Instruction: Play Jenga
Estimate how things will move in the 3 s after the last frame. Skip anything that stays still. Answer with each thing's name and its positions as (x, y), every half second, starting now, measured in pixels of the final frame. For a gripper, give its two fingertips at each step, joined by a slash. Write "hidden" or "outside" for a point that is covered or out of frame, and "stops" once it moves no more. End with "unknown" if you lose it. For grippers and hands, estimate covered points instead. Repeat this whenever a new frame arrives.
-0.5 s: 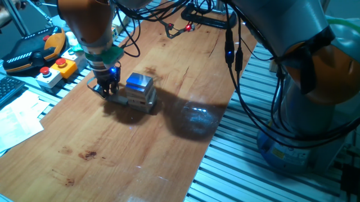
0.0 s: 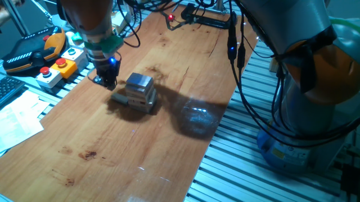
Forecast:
gripper: (111, 91)/(112, 89) (115, 80)/(115, 80) (126, 71)/(126, 71) (133, 68)/(133, 68) (138, 67)/(138, 67) (140, 67)/(140, 67) (141, 67)/(141, 67)

